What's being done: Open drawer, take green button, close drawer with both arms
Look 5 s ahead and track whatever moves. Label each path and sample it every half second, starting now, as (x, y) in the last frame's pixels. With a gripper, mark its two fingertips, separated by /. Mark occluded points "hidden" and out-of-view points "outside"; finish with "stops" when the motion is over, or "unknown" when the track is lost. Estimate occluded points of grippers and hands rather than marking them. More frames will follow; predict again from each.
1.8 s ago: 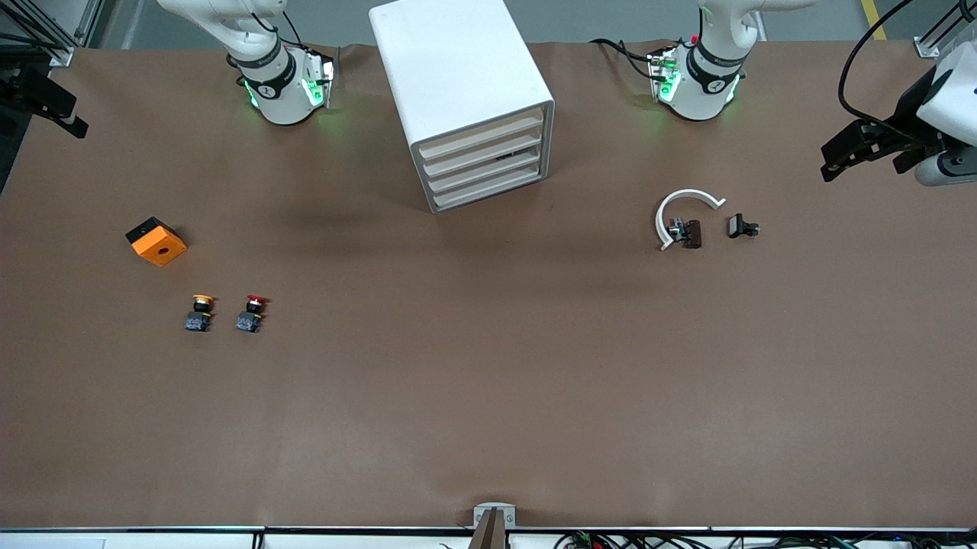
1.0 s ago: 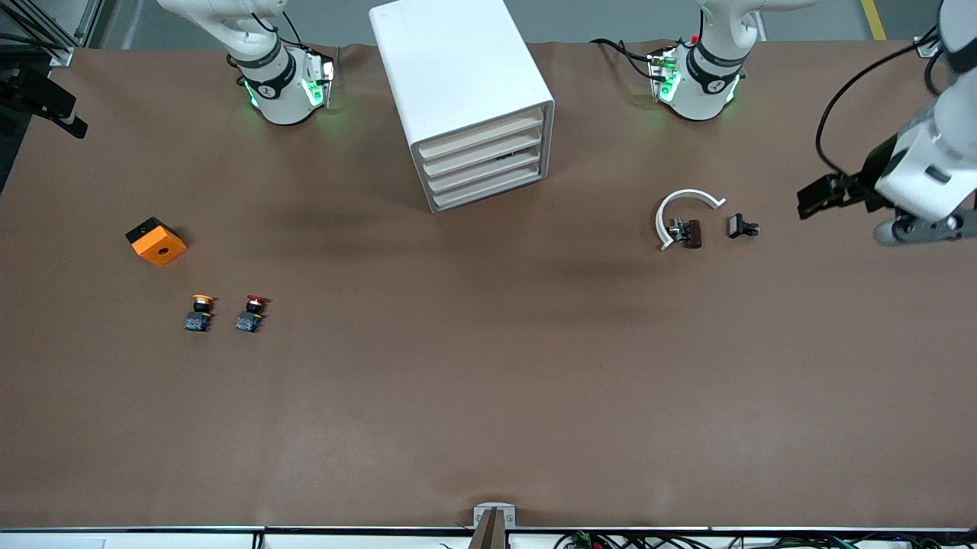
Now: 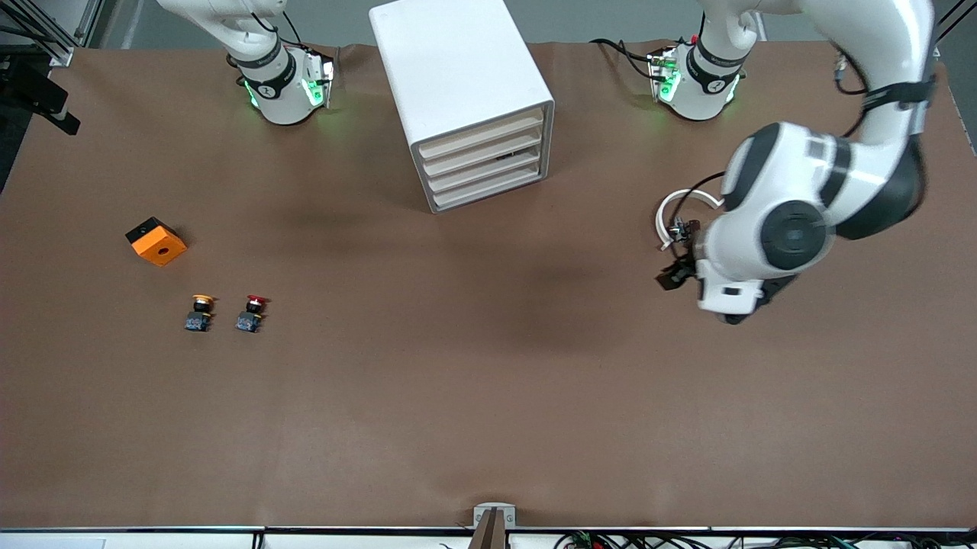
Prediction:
white drawer: (469, 125) (469, 125) (469, 125) (469, 125) (469, 125) (469, 125) (469, 125) (469, 125) (469, 125) (471, 132) (475, 145)
robot's left gripper: (667, 273)/(705, 241) (608, 274)/(628, 233) (579, 273)/(583, 231) (534, 248)/(532, 210) (506, 226)/(498, 196) (491, 215)/(481, 191) (481, 182)/(472, 161) (482, 174)/(477, 155) (482, 169)/(479, 159) (482, 168)/(482, 165) (490, 183)/(489, 181)
robot's right gripper: (8, 128)/(76, 130) (29, 150)/(93, 152) (49, 170)/(109, 172) (71, 191)/(129, 193) (78, 201)/(133, 204) (74, 201)/(129, 205) (73, 201)/(127, 206) (73, 202)/(128, 206) (77, 202)/(131, 207) (88, 201)/(142, 209) (146, 192)/(197, 214)

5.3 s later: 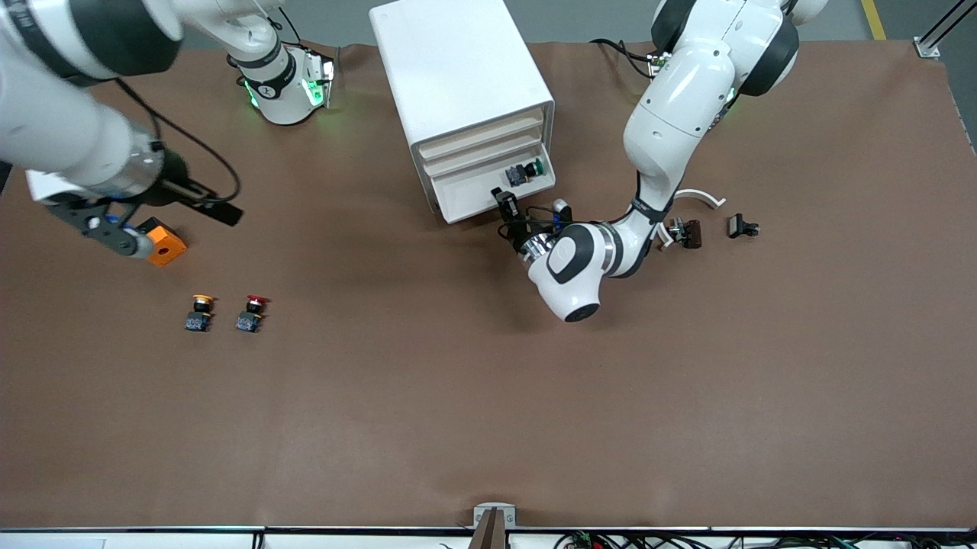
white drawer: (479, 156) (485, 174) stops
green push button: (524, 172) (530, 194) stops
robot's left gripper: (494, 192)/(493, 189) (498, 215)/(497, 210) (502, 236)/(499, 220) (515, 274)/(512, 237) (581, 312)/(582, 267) (672, 337)/(690, 290) (715, 324)/(746, 286) (709, 315)/(752, 286) (681, 322)/(725, 299) (655, 311)/(699, 292) (632, 307)/(676, 292)
robot's right gripper: (190, 188)/(237, 216) (268, 174)/(310, 208) (327, 178)/(363, 217) (383, 187)/(411, 227) (437, 187)/(459, 227) (473, 187)/(489, 227) (503, 178)/(518, 216) (507, 184)/(522, 220) (514, 181)/(529, 217) (523, 194)/(532, 213) (524, 194)/(532, 211)

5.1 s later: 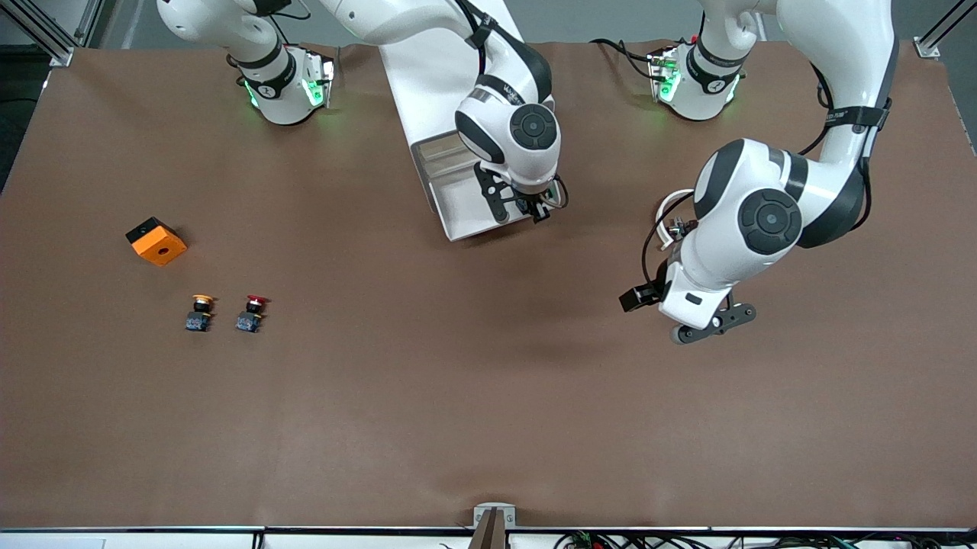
white drawer: (485, 174) (487, 175) (487, 175) (487, 175) (486, 174) (486, 172) (484, 168) (478, 152) (471, 132) stops
green push button: (530, 197) (536, 198) hidden hidden hidden hidden (351, 291) (323, 299) (293, 308) (285, 307) (303, 304)
robot's left gripper: (629, 306)/(673, 290) (607, 294)/(650, 281) (582, 283)/(626, 277) (563, 286)/(603, 280) (528, 262)/(566, 250) (518, 243)/(556, 233) (503, 223)/(541, 215) (495, 211)/(533, 203) (485, 194)/(522, 189) (478, 191)/(515, 184) (501, 241)/(540, 228)
robot's right gripper: (525, 194)/(533, 211) (536, 195)/(543, 211) (521, 198)/(533, 213) (473, 213)/(492, 219) (414, 240)/(435, 239) (372, 276)/(394, 276) (340, 296)/(360, 296) (316, 303)/(335, 303) (280, 312)/(298, 314) (275, 307)/(292, 310) (293, 307)/(309, 310)

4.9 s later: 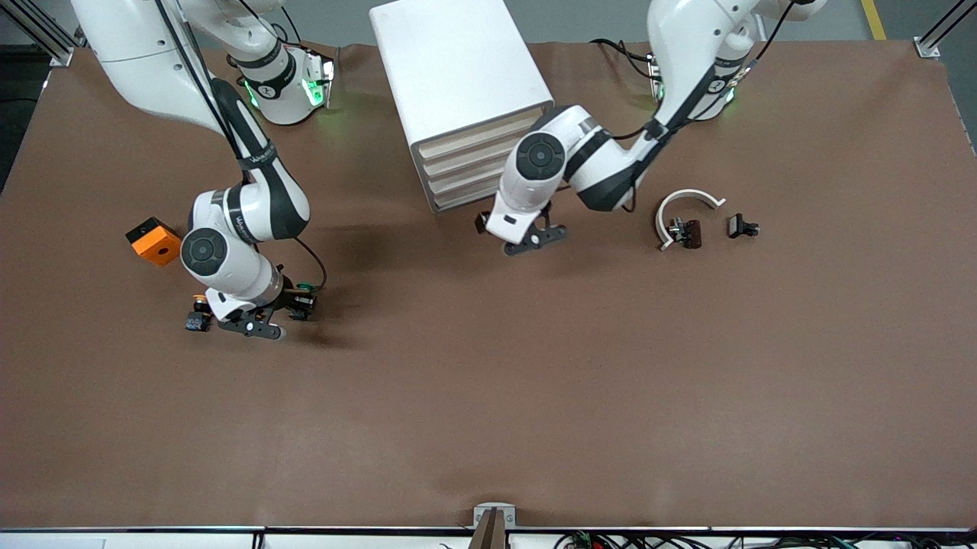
robot's left gripper: (488, 227)/(525, 215) (576, 300)/(617, 280) (710, 341)/(752, 318) (766, 327)/(813, 301) (793, 298)/(847, 275) (837, 246)/(897, 230) (859, 190)/(922, 179) (845, 162)/(907, 152) (841, 157)/(906, 152) stops
robot's right gripper: (291, 306)/(307, 310) (303, 310)/(320, 314) (304, 314)/(320, 317) (298, 317)/(314, 321) (288, 316)/(317, 323) (232, 301)/(276, 303) (157, 252)/(206, 252) (120, 208)/(173, 210) (77, 191)/(135, 199) (52, 175)/(113, 190) (52, 176)/(114, 186)

